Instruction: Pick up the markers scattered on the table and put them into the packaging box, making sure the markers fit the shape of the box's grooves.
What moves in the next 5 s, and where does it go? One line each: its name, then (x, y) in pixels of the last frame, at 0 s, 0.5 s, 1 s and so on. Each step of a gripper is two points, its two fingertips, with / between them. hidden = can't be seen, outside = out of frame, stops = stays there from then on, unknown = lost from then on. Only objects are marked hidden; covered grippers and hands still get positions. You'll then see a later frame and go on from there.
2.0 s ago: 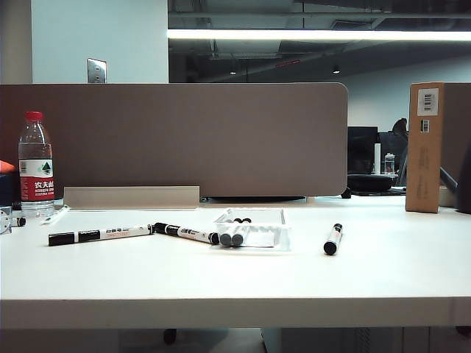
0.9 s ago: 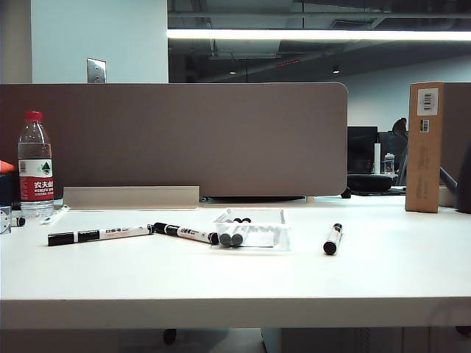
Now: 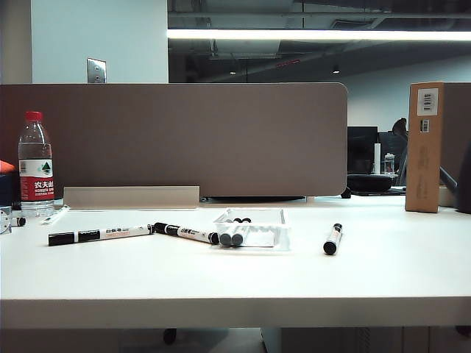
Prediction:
black-capped white marker: (333, 238) (333, 238) (333, 238) (333, 238) (333, 238) (333, 238) (334, 238) (315, 217) (285, 187) (267, 196) (263, 208)
robot's left gripper: outside (48, 52)/(50, 50) (52, 76)/(54, 74) (55, 84)/(57, 83) (74, 119)/(76, 117) (95, 147)/(98, 146) (86, 161)/(88, 160) (91, 156)/(93, 155) (93, 155)/(95, 154) (96, 150)/(98, 150) (96, 151)/(98, 150)
robot's right gripper: outside (378, 54)/(380, 55) (321, 187)/(354, 204) (331, 205)/(366, 215) (325, 217)/(358, 227) (328, 229)/(358, 237) (324, 240)/(341, 243) (327, 239)/(333, 240) (294, 176)/(299, 178) (261, 201)/(267, 203) (252, 206)/(258, 208)

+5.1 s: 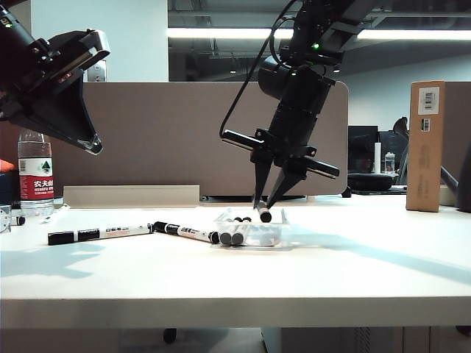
black-capped white marker: (263, 210) (261, 219) (259, 229) (259, 229) (260, 229) (264, 229) (269, 229) stops
black-capped white marker: (186, 232) (186, 232) (186, 232) (186, 232) (187, 232) (186, 233) (184, 233) (185, 229) (212, 211) (276, 190) (278, 194)
clear plastic packaging box: (252, 229) (252, 229) (252, 229) (252, 229) (253, 229) (259, 229) (266, 229) stops
black-capped white marker: (241, 232) (241, 232) (241, 232) (241, 232) (243, 231) (246, 231) (251, 231) stops
robot's left gripper: (96, 151)/(98, 150) (96, 150)/(98, 149) (96, 150)/(98, 149) (88, 152)/(91, 151) (82, 154)/(85, 153) (84, 154)/(86, 153) (86, 151)/(88, 151) (86, 151)/(88, 151) (86, 151)/(88, 151) (137, 107)/(139, 106) (156, 104)/(157, 103)
robot's right gripper: (256, 207)/(262, 209) (260, 213)/(266, 215) (256, 212)/(271, 216) (217, 166)/(230, 174) (177, 203)/(193, 210) (174, 219)/(200, 228) (170, 231)/(196, 236) (180, 235)/(189, 236) (189, 186)/(195, 187) (286, 188)/(292, 187) (282, 193)/(288, 193)

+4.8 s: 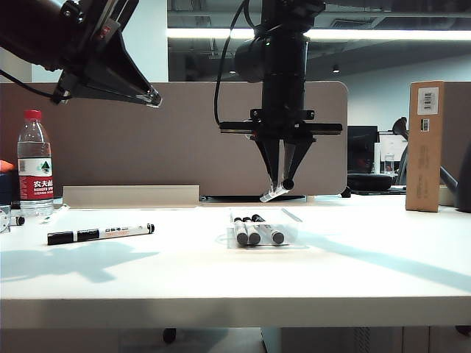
black-capped white marker: (277, 192) (280, 203) (283, 229) stops
robot's left gripper: (157, 103)/(159, 101) (155, 105)/(156, 104) (154, 105)/(156, 104) (121, 118)/(130, 113) (79, 107)/(87, 101) (78, 83)/(85, 77) (50, 105)/(65, 99) (92, 173)/(126, 173) (105, 206)/(128, 206) (111, 236)/(129, 236) (113, 239)/(119, 239)
robot's right gripper: (279, 189)/(285, 189) (281, 194)/(287, 194) (275, 195)/(291, 195) (231, 187)/(247, 191) (146, 202)/(174, 214) (143, 192)/(176, 198) (170, 149)/(203, 153) (243, 93)/(274, 107) (239, 87)/(269, 105) (236, 83)/(265, 102) (236, 82)/(265, 101)

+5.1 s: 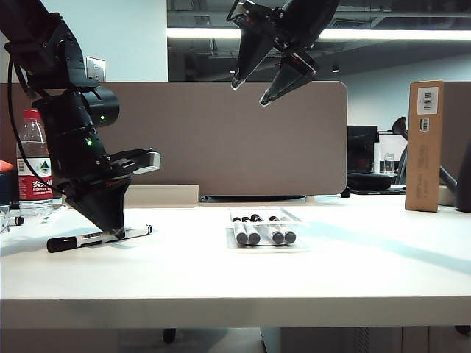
black-capped white marker: (100, 238) (124, 212) (186, 154) (235, 147) (269, 161) (272, 192) (258, 193) (261, 200) (258, 224) stops
robot's left gripper: (112, 239)/(118, 239) (127, 229)/(130, 229) (195, 153)/(195, 155) (251, 141)/(254, 143) (274, 145)/(279, 143) (270, 191)/(275, 188) (256, 190)/(262, 187) (254, 202)/(267, 193) (254, 202)/(271, 191) (226, 164)/(245, 153) (204, 78)/(206, 77)
robot's right gripper: (236, 82)/(265, 101) (251, 68)/(279, 88) (315, 27)/(343, 46) (339, 16)/(366, 36) (338, 15)/(365, 37) (339, 17)/(367, 38) (338, 16)/(366, 38) (336, 14)/(363, 36) (336, 13)/(363, 36) (332, 14)/(355, 33) (325, 20)/(326, 21)

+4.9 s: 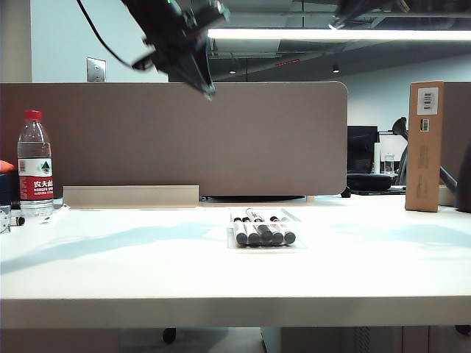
robot's left gripper: (210, 96)/(212, 95) (173, 63)/(175, 62) outside outside outside outside outside outside stops
robot's right gripper: (335, 23)/(337, 25) (318, 25)/(319, 27) outside outside outside stops

